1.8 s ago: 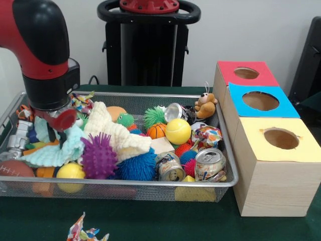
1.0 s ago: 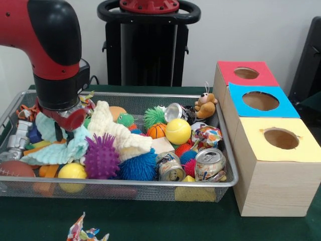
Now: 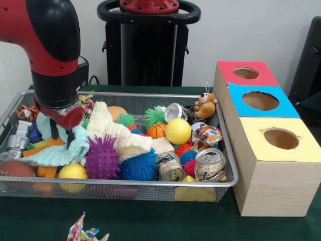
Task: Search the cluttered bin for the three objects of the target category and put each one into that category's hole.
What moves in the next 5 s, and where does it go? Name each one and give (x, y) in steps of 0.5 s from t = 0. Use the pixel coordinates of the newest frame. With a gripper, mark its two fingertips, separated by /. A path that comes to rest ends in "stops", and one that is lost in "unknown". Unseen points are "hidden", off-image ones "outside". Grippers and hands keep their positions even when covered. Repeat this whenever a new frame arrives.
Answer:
gripper: (67, 148)/(55, 139) (60, 146)/(48, 136) (42, 150)/(29, 140) (22, 157)/(9, 146) (6, 163)/outside (7, 173)/outside (6, 173)/outside (7, 173)/outside (12, 167)/outside (10, 157)/outside (11, 157)/outside

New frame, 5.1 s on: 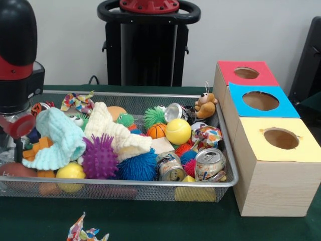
gripper: (13, 157)/(0, 147) (21, 161)/(8, 150) (27, 162)/(14, 152) (26, 161)/(12, 151) (17, 147)/(3, 137) (4, 133)/outside (8, 135)/outside (21, 141)/(7, 131) (39, 151)/(24, 142) (28, 157)/(13, 148) (24, 160)/(9, 151)

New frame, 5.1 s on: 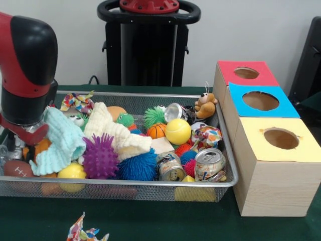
brown toy football: (22, 176) (22, 176) (21, 176) (15, 177) stops
gripper: (24, 160)/(9, 151) (24, 160)/(9, 151) (23, 159)/(8, 149) (11, 141)/outside outside outside outside outside (5, 126)/outside (16, 128)/(7, 116) (26, 134)/(17, 122)

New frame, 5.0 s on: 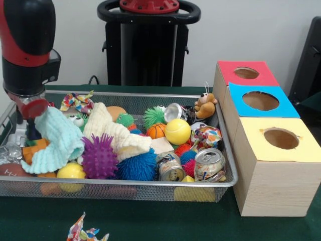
gripper: (22, 131)/(13, 119) (31, 141)/(22, 130) (29, 141)/(20, 130) (26, 140)/(17, 128) (10, 145)/(1, 133) outside (5, 164)/outside (6, 161)/outside (9, 145)/outside outside outside

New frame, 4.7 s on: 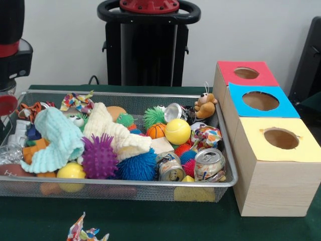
gripper: outside (3, 135)/outside (26, 137)/(16, 126) (33, 149)/(23, 138) (29, 156)/(20, 145) (22, 153)/(13, 142) (20, 152)/(11, 141) (22, 153)/(14, 142) (21, 154)/(13, 143) (11, 159)/(3, 148) (3, 161)/outside

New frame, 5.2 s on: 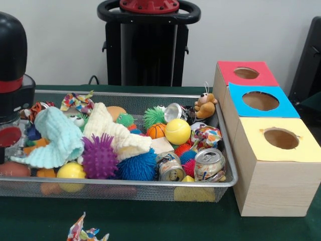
light blue knitted cloth: (54, 140) (57, 142) (57, 143) (57, 143) (57, 143) (57, 143) (57, 143) (57, 143) (57, 143) (60, 145) (62, 146)
brown toy football: (11, 175) (11, 177) (17, 178) (17, 178) (17, 178) (17, 178) (17, 178) (18, 178) stops
crushed clear plastic bottle: (11, 152) (23, 157) (23, 157) (23, 156) (23, 156) (23, 156) (24, 155) (25, 156) (29, 156) (38, 157) (42, 157)
gripper: outside (5, 163)/(5, 163) (5, 163)/(5, 163) (5, 162)/(5, 162) (5, 162)/(5, 162) (6, 161)/(6, 161) (7, 160)/(7, 160) (8, 158)/(8, 158) (12, 158)/(12, 158) (20, 159)/(20, 159) (27, 158)/(27, 158)

